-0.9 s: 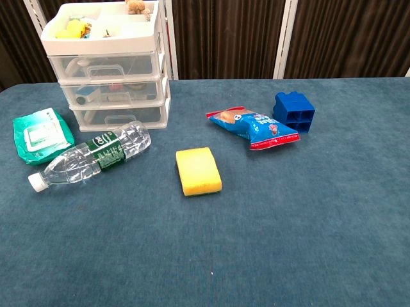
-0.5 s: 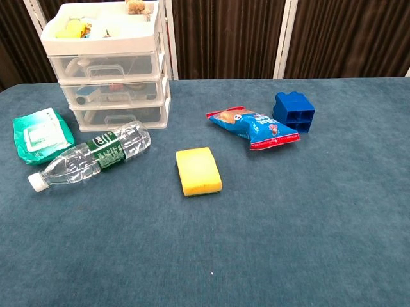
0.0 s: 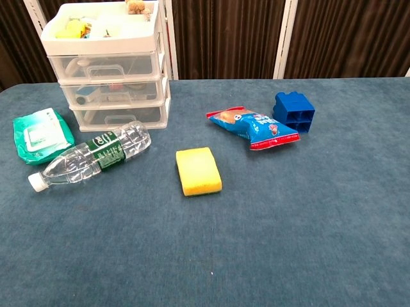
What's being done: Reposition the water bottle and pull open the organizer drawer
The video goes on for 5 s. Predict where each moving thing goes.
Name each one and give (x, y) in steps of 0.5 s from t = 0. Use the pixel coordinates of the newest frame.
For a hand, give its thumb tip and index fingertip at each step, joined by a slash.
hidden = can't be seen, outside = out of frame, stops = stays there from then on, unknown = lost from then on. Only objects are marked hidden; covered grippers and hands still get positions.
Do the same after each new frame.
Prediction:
clear water bottle with green label: (94, 156) (94, 156) (94, 156) (94, 156) (95, 157) (96, 158) (98, 161) (103, 167) (106, 173) stops
clear plastic organizer drawer: (114, 93) (114, 93) (114, 93) (114, 93) (114, 93) (114, 93) (116, 94) (118, 98) (119, 101) stops
black five-fingered robot hand: outside (23, 77)/(3, 100) (81, 91)/(72, 103) (105, 102)/(101, 112) (119, 102)/(116, 108) (127, 102)/(125, 107) (133, 103)/(130, 108) (137, 109)/(129, 114) (136, 111)/(123, 117) (123, 95)/(105, 102) (104, 84)/(84, 90)

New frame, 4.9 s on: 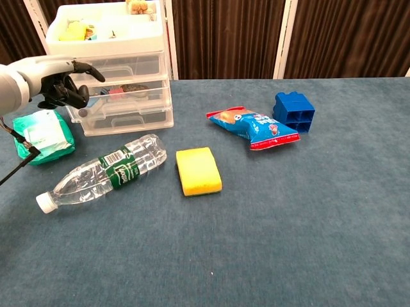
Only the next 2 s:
clear plastic organizer drawer: (119, 101) (122, 104) (125, 109) (127, 115) (128, 119)
black five-fingered robot hand: (104, 81)/(84, 88) (106, 98)/(86, 99) (108, 116)/(86, 110) (103, 109)/(86, 120) (100, 103)/(86, 128)

